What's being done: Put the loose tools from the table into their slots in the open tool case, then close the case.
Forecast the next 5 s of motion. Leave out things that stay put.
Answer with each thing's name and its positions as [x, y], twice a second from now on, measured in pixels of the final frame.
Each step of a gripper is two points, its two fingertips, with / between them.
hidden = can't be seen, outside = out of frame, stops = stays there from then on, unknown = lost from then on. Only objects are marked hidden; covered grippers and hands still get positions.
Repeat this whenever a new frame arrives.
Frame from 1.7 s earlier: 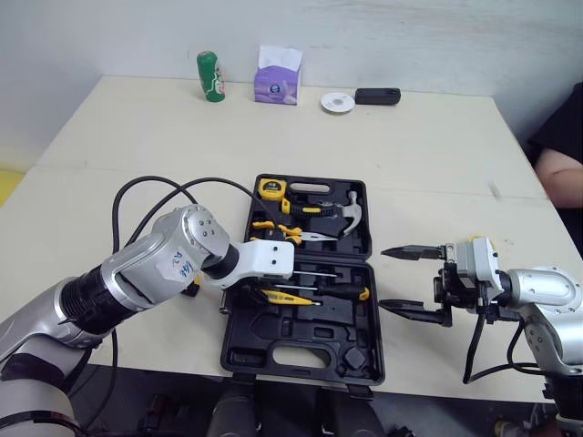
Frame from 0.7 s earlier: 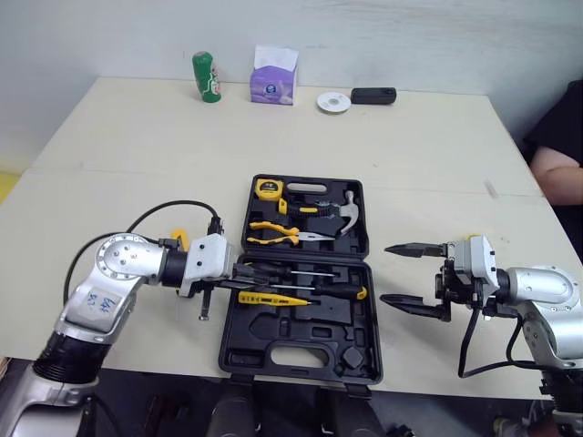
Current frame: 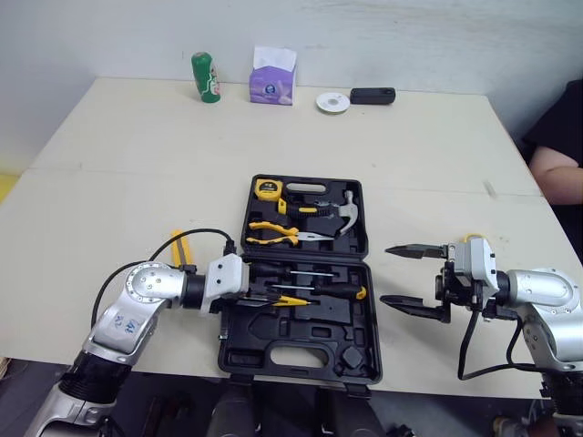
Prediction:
yellow utility knife: [183, 263] [182, 264] [182, 265] [181, 266] [178, 268] [172, 271] [172, 270] [177, 268] [182, 265] stops
yellow tape roll: [475, 245] [475, 245] [475, 245] [475, 245] [469, 243] [459, 240] [457, 239] hidden hidden hidden hidden
left gripper: [281, 296]/[280, 301] [275, 288]/[274, 294] [269, 281]/[268, 286] [144, 265]/[169, 276] [22, 253]/[72, 269] outside outside outside [166, 268]/[195, 263] [169, 277]/[196, 272] [175, 277]/[197, 272]
right gripper: [384, 250]/[379, 299] [395, 245]/[388, 292] [406, 239]/[396, 285] [496, 241]/[482, 281] [581, 246]/[564, 280] outside outside outside [398, 208]/[386, 252] [396, 211]/[384, 254] [364, 223]/[362, 278]

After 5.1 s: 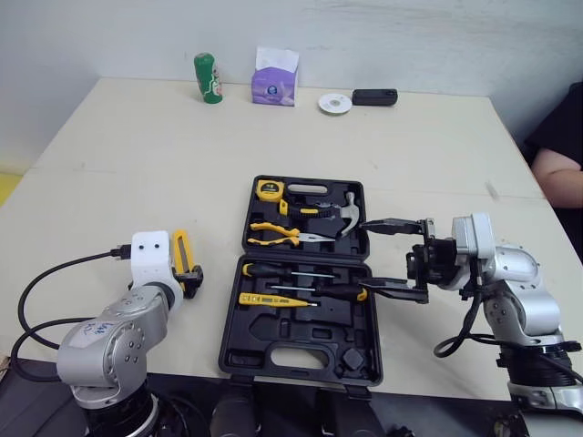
yellow utility knife: [184, 263] [185, 263] [164, 259] [208, 218] [298, 318] [299, 328] [295, 328] [299, 337] [300, 337] [300, 335] [300, 330]
left gripper: [177, 277]/[198, 272] [177, 275]/[194, 271] [155, 271]/[174, 269] [202, 214]/[217, 234] [291, 304]/[289, 335] [283, 315]/[290, 342] [281, 316]/[287, 341] [288, 308]/[289, 350] [309, 315]/[303, 355] [305, 350]/[304, 357] [307, 333]/[305, 339]
right gripper: [358, 226]/[358, 282] [349, 229]/[351, 290] [351, 225]/[351, 283] [379, 230]/[374, 284] [401, 255]/[400, 313] [400, 259]/[398, 319] [396, 259]/[392, 317] [399, 262]/[395, 320] [403, 264]/[399, 320] [405, 269]/[401, 325] [404, 271]/[401, 327]

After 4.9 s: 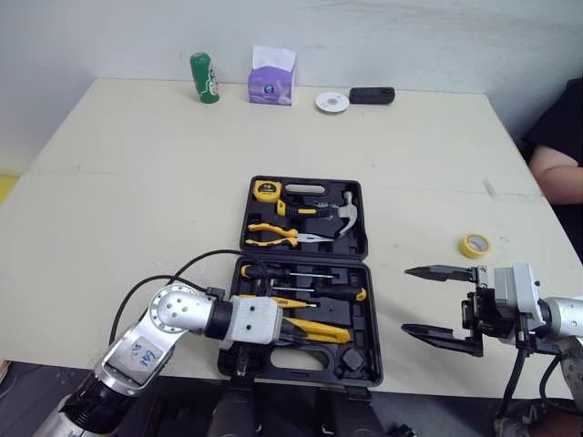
yellow voltage tester pen: [274, 301] [274, 301] [274, 303] [272, 305] [272, 305] [272, 305] [267, 308] [265, 309] [269, 308] stops
yellow utility knife: [300, 330] [299, 331] [297, 333] [294, 334] [294, 334] [294, 334] [290, 336] [289, 337] [292, 337] stops
yellow tape roll: [475, 246] [474, 246] [472, 246] [469, 247] [469, 247] [469, 247] [461, 242] [459, 241] [468, 243] stops
left gripper: [307, 334]/[305, 341] [306, 329]/[304, 334] [304, 326]/[302, 331] [259, 295]/[263, 308] [153, 242]/[179, 266] [20, 263]/[61, 270] [20, 249]/[69, 253] [147, 211]/[182, 239] [264, 208]/[285, 249] [284, 228]/[303, 278] [304, 248]/[321, 306]
right gripper: [404, 271]/[401, 327] [403, 271]/[400, 326] [404, 270]/[399, 323] [445, 251]/[426, 297] [528, 230]/[487, 264] [578, 261]/[562, 279] [581, 272]/[562, 280] [581, 218]/[549, 224] [518, 209]/[489, 239] [498, 222]/[479, 253] [478, 234]/[469, 266]

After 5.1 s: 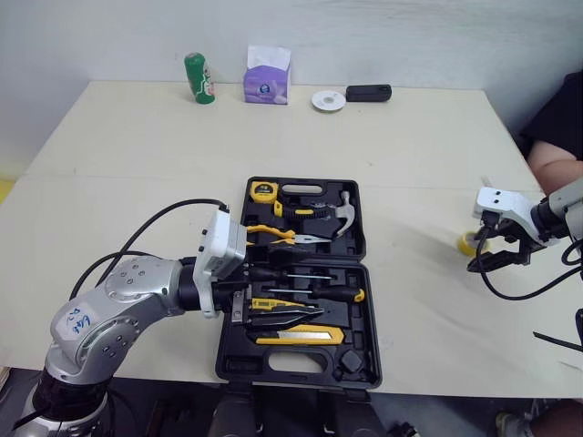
yellow tape roll: [473, 244] [473, 245] [463, 245] [434, 268] [398, 307] [362, 345] [355, 355] [356, 357] stops
left gripper: [308, 252]/[324, 311] [308, 255]/[323, 313] [308, 259]/[318, 321] [302, 273]/[307, 338] [293, 291]/[296, 357] [284, 310]/[284, 375] [280, 314]/[280, 378] [277, 313]/[277, 376] [273, 312]/[275, 375] [269, 310]/[271, 373] [265, 307]/[267, 369]
right gripper: [474, 237]/[467, 269] [471, 241]/[466, 265] [462, 242]/[457, 260] [435, 266]/[434, 282] [401, 306]/[405, 323] [366, 346]/[376, 364] [359, 355]/[370, 373] [358, 356]/[371, 374] [355, 359]/[377, 383] [349, 361]/[373, 385] [342, 357]/[346, 363]

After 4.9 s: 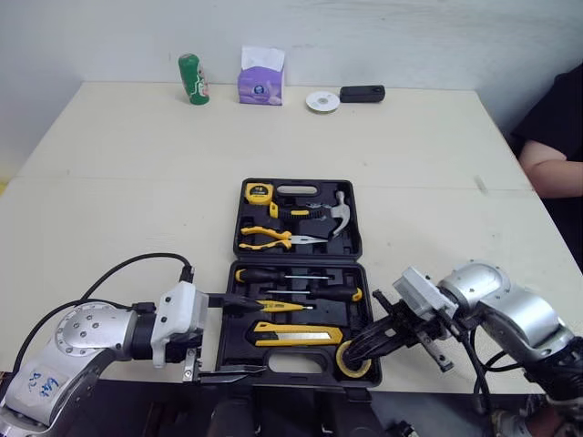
yellow voltage tester pen: [271, 306] [274, 305] [275, 305] [275, 305] [277, 306] [278, 306] [276, 305] [275, 297] [279, 288] stops
yellow utility knife: [295, 335] [297, 334] [298, 334] [298, 334] [299, 335] [301, 336] [300, 334] [297, 326] [300, 316] [302, 314] [299, 318]
yellow tape roll: [354, 360] [356, 360] [357, 360] [356, 360] [358, 361] [360, 362] [358, 360] [353, 355] [356, 341] [358, 337] [355, 341]
black tool case: [299, 282] [301, 282] [304, 283] [303, 283] [305, 283] [306, 283] [304, 282] [302, 277] [305, 268] stops
left gripper: [265, 306]/[267, 368] [267, 309]/[266, 372] [265, 310]/[263, 372] [261, 307]/[261, 368] [258, 299]/[262, 360] [228, 270]/[234, 306] [216, 253]/[221, 263] [236, 247]/[238, 252] [246, 243]/[246, 249] [245, 244]/[246, 250] [236, 245]/[238, 251]
right gripper: [344, 356]/[348, 362] [335, 359]/[338, 365] [335, 359]/[338, 365] [337, 358]/[340, 365] [342, 353]/[344, 360] [363, 295]/[363, 301] [372, 261]/[372, 266] [367, 261]/[368, 266] [364, 252]/[365, 257] stops

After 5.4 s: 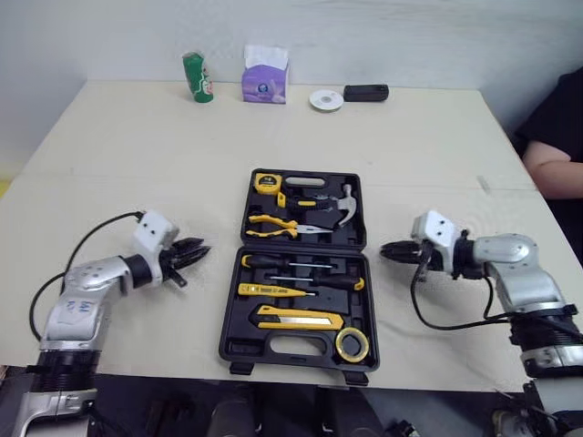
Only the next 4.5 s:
yellow voltage tester pen: [274, 290] [273, 289] [273, 289] [273, 289] [274, 288] [275, 286] [276, 282] [271, 267] [266, 252] [262, 240]
yellow utility knife: [296, 319] [295, 317] [295, 317] [295, 317] [295, 316] [296, 314] [297, 310] [292, 293] [287, 276] [282, 263]
yellow tape roll: [352, 345] [352, 343] [352, 343] [351, 342] [351, 341] [352, 340] [352, 336] [345, 318] [338, 300] [332, 285]
black tool case: [302, 269] [301, 268] [301, 266] [301, 266] [301, 265] [302, 264] [303, 260] [300, 242] [297, 224] [295, 209]
left gripper: [204, 239]/[210, 248] [230, 200]/[230, 205] [239, 207]/[239, 211] [248, 213]/[248, 217] [255, 216]/[254, 220] [257, 214]/[256, 218] [257, 211]/[256, 216] [247, 196]/[248, 201] [237, 181]/[240, 186] [230, 168]/[234, 175]
right gripper: [380, 248]/[380, 253] [366, 212]/[366, 217] [356, 218]/[357, 224] [355, 222]/[356, 227] [354, 224]/[355, 229] [355, 222]/[356, 228] [357, 217]/[358, 223] [358, 206]/[357, 212] [358, 195]/[355, 201] [359, 186]/[354, 192]

